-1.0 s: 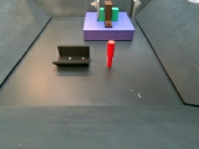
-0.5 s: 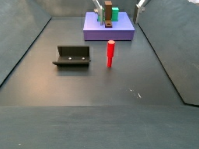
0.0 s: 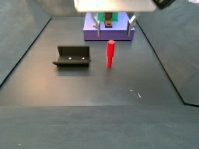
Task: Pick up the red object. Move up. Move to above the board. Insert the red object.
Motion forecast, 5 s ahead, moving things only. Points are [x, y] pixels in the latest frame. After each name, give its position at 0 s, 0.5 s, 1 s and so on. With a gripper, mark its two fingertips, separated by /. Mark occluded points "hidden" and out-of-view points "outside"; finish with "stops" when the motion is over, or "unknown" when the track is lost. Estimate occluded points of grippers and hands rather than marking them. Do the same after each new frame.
red peg: [110, 53] [110, 53] [110, 53] [112, 52] [112, 51] [113, 52] [114, 38] [119, 11] [119, 0] hidden hidden
gripper: [99, 34]/[126, 34] [97, 43]/[123, 43] [99, 51]/[123, 51] [106, 50]/[117, 50] [105, 49]/[116, 50] [106, 50]/[118, 50] [108, 38]/[120, 38] outside outside outside outside

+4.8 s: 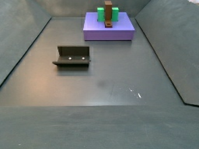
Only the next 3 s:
red peg: hidden hidden hidden [109, 2] [109, 6] [109, 11] [109, 14]
gripper: outside outside outside outside [104, 4]/[113, 4] [104, 9]/[113, 9] [104, 15]/[112, 15]

